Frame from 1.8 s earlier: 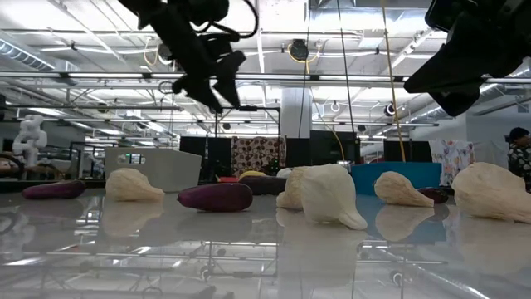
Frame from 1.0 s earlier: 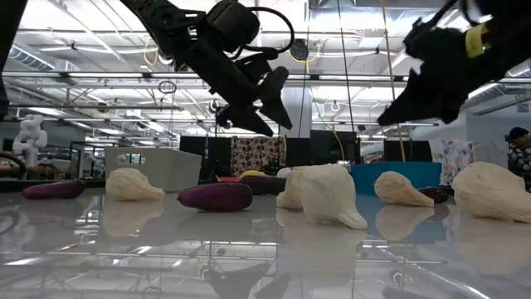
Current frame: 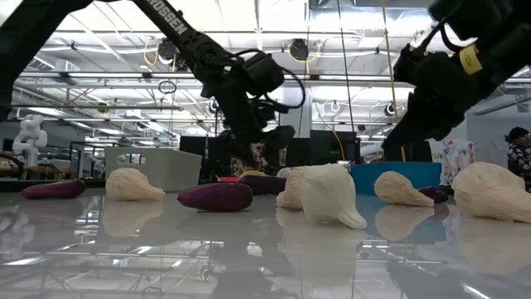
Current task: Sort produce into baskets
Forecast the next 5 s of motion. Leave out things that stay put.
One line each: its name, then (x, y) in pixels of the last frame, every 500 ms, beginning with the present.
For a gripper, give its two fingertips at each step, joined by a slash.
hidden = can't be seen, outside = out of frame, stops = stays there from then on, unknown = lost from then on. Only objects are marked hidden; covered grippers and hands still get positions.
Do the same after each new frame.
robot's left gripper: (258, 167)/(276, 168) (250, 176)/(268, 177) (248, 181)/(263, 182) (251, 172)/(262, 173) (251, 127)/(257, 126) (247, 159)/(255, 162) (254, 159)/(260, 164) (250, 163)/(255, 168) (247, 168)/(250, 174) (253, 169)/(258, 171) (250, 176)/(257, 175)
robot's right gripper: (383, 152)/(383, 152) (387, 158)/(387, 158) (387, 158)/(387, 158) (394, 159)/(394, 159) (396, 157)/(396, 157) (393, 153)/(393, 153) (394, 154)/(394, 154) (396, 153)/(396, 153) (399, 150)/(399, 150) (399, 150)/(399, 150) (395, 148)/(395, 148)

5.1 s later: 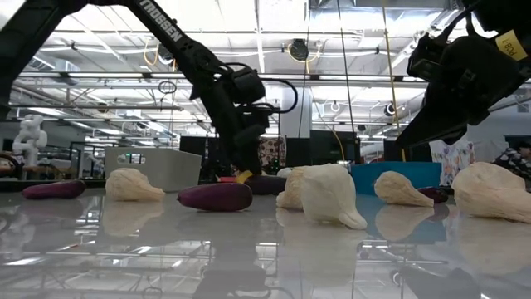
robot's left gripper: (250, 180)/(258, 180) (255, 188)/(261, 188) (254, 177)/(260, 177) (239, 118)/(245, 116) (171, 129)/(179, 131) (162, 134)/(176, 137) (209, 91)/(222, 82) (296, 72)/(302, 47) (487, 44)/outside outside outside
robot's right gripper: (395, 148)/(395, 148) (396, 148)/(396, 148) (396, 148)/(396, 148) (396, 146)/(396, 146) (390, 128)/(390, 128) (393, 113)/(393, 113) (398, 28)/(398, 28) outside outside outside outside

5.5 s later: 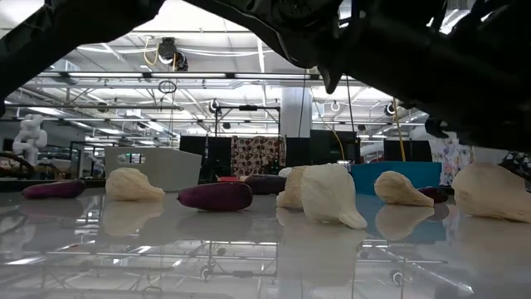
yellow pear: hidden hidden hidden (504, 71) (387, 94) (270, 118) (154, 142) hidden hidden hidden hidden
robot's left gripper: outside outside outside (497, 68)/(526, 61) (265, 96)/(266, 105) (168, 122)/(172, 127) (151, 142)/(156, 145) (158, 134)/(162, 140) (204, 105)/(213, 105) (240, 85)/(243, 77) (194, 89)/(190, 78)
robot's right gripper: outside outside outside outside outside (481, 6)/(481, 6) (475, 17)/(475, 17) (473, 17)/(473, 17) (463, 21)/(463, 21) (423, 36)/(423, 36) (352, 70)/(352, 70)

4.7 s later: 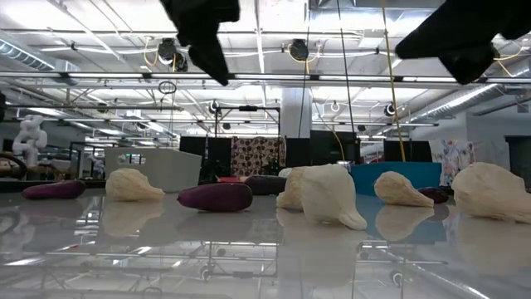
beige garlic bulb: (302, 189) (302, 189) (302, 189) (302, 189) (302, 189) (302, 189) (302, 189) (304, 189) (307, 181) (315, 147) (320, 125)
robot's left gripper: (225, 85)/(225, 75) (192, 63)/(188, 44) (181, 36)/(163, 6) (181, 35)/(162, 9) (184, 59)/(174, 40) (184, 59)/(173, 39) (183, 56)/(171, 36) (183, 56)/(171, 36) (183, 56)/(170, 36) (183, 55)/(169, 34) (182, 54)/(167, 32)
robot's right gripper: (396, 55)/(396, 55) (322, 81)/(322, 81) (316, 103)/(316, 103) (292, 104)/(304, 117) (258, 118)/(273, 128) (273, 158)/(290, 163) (267, 172)/(303, 179) (274, 198)/(312, 200) (286, 207)/(303, 207) (286, 149)/(293, 151) (293, 99)/(299, 101)

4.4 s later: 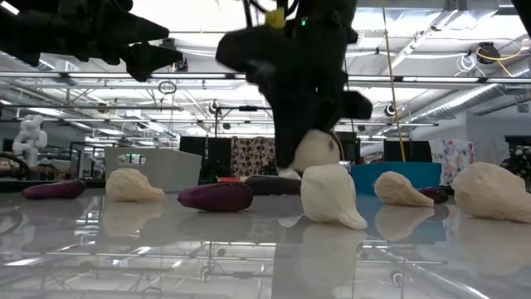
beige garlic bulb: (314, 152) (319, 129) (324, 107) (347, 120) (375, 142) hidden hidden hidden hidden hidden hidden
robot's left gripper: (183, 55)/(169, 34) (182, 54)/(167, 32) (182, 54)/(167, 32) (180, 67)/(166, 40) (174, 82)/(161, 55) (173, 87)/(162, 60) (178, 79)/(167, 55) (180, 76)/(169, 53) (178, 81)/(167, 60) (174, 93)/(163, 73) (172, 96)/(161, 77)
robot's right gripper: (285, 167)/(292, 168) (293, 105)/(299, 107) (307, 106)/(312, 107) (343, 124)/(347, 123) (370, 151)/(376, 149) (366, 154)/(377, 149) (313, 141)/(325, 140) (263, 119)/(276, 122) (259, 141)/(272, 143) (260, 160)/(279, 162) (265, 178)/(293, 179)

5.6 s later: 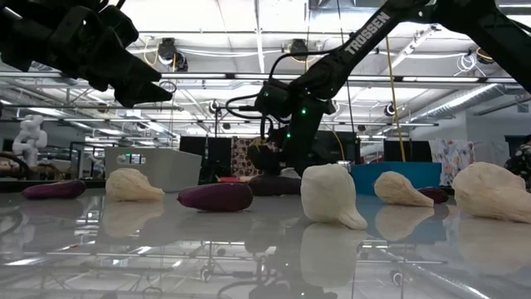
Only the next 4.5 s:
white garlic bulb: (290, 178) (323, 158) (356, 138) hidden hidden hidden hidden hidden hidden hidden
robot's left gripper: (172, 97)/(161, 79) (170, 102)/(158, 85) (168, 105)/(156, 88) (168, 104)/(156, 88) (177, 83)/(165, 65) (184, 59)/(172, 43) (184, 58)/(171, 42) (181, 60)/(163, 40) (181, 57)/(163, 35) (182, 54)/(164, 32)
robot's right gripper: (269, 191)/(291, 191) (274, 179)/(285, 178) (335, 150)/(346, 147) (384, 164)/(395, 158) (391, 159)/(405, 149) (376, 126)/(390, 119) (393, 98)/(421, 102) (446, 136)/(493, 139) (449, 180)/(506, 178) (437, 178)/(489, 176)

